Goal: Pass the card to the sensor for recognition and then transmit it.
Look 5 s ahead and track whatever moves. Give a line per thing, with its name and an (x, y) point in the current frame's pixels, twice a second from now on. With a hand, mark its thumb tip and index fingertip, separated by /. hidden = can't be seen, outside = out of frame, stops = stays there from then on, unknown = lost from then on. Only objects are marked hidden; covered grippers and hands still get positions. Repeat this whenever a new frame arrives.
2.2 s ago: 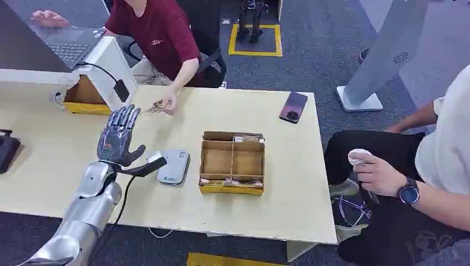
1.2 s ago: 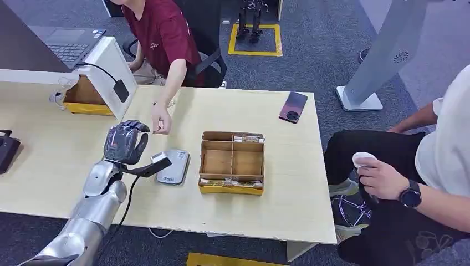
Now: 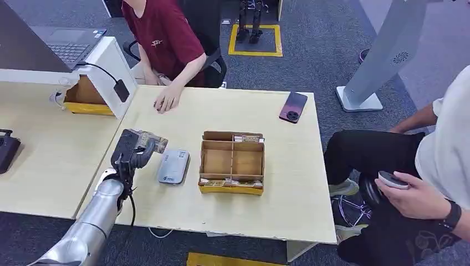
pinkish-brown printed card: (152, 142) (152, 154) (160, 155) (168, 157) (167, 157) (158, 156) (158, 158) (166, 156) (158, 134) (145, 108) (148, 98)
grey card reader: (173, 167) (173, 167) (173, 167) (173, 167) (173, 167) (173, 167) (175, 167) (182, 168) stops
round white and grey device: (393, 180) (401, 176) (388, 172) (375, 168) (367, 176) (362, 179) (375, 169) (382, 157) (370, 142) (353, 135) (372, 135)
robot hand: (154, 141)/(150, 137) (154, 154)/(151, 149) (161, 155)/(158, 150) (168, 156)/(166, 151) (167, 155)/(164, 151) (160, 156)/(156, 148) (161, 158)/(156, 151) (167, 155)/(162, 149) (157, 133)/(150, 130) (143, 107)/(136, 104) (147, 102)/(133, 93)
right hand of person in red (as seen in image): (156, 104)/(157, 110) (153, 102)/(156, 108) (153, 102)/(156, 108) (154, 102)/(157, 107) (154, 101)/(156, 109) (155, 102)/(157, 108) (156, 103)/(158, 109) (156, 104)/(159, 109) (153, 99)/(158, 108) (152, 86)/(156, 93) (155, 83)/(158, 88)
watch-wearing hand of person in white: (394, 173)/(375, 181) (402, 170)/(383, 175) (389, 166)/(371, 172) (375, 162)/(360, 170) (369, 170)/(355, 179) (363, 177)/(350, 187) (378, 164)/(361, 171) (384, 149)/(365, 155) (371, 133)/(354, 138) (352, 127)/(338, 133) (373, 129)/(355, 132)

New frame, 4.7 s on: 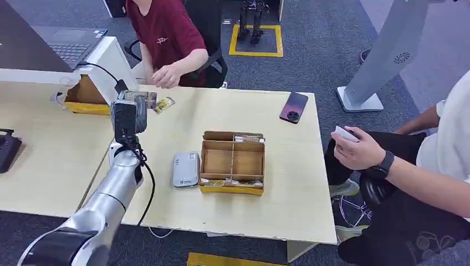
pinkish-brown printed card: (141, 99) (153, 97) (165, 96) (167, 98) (162, 102) (158, 107) (159, 106) stops
round white and grey device: (347, 135) (388, 135) (429, 135) (438, 136) (425, 138) (411, 140) (406, 138) (401, 136) (396, 135) (399, 134) (406, 127)
robot hand: (140, 98)/(132, 95) (152, 105)/(134, 92) (163, 112)/(136, 89) (171, 137)/(149, 108) (176, 174)/(169, 143) (181, 210)/(188, 177) (194, 206)/(201, 172) (208, 202)/(215, 166) (218, 198)/(225, 161) (216, 192)/(220, 168) (214, 186)/(217, 175)
right hand of person in red (as seen in image): (153, 79)/(155, 84) (157, 85)/(160, 90) (161, 92)/(164, 97) (162, 96)/(164, 101) (161, 97)/(161, 104) (159, 98)/(159, 107) (159, 98)/(159, 107) stops
watch-wearing hand of person in white: (346, 127)/(332, 134) (391, 130)/(371, 131) (437, 134)/(410, 128) (445, 135)/(420, 129) (427, 135)/(410, 132) (410, 135)/(400, 135) (405, 133)/(395, 133) (400, 132)/(390, 132) (395, 130)/(385, 131) (399, 131)/(388, 131) (405, 126)/(395, 126)

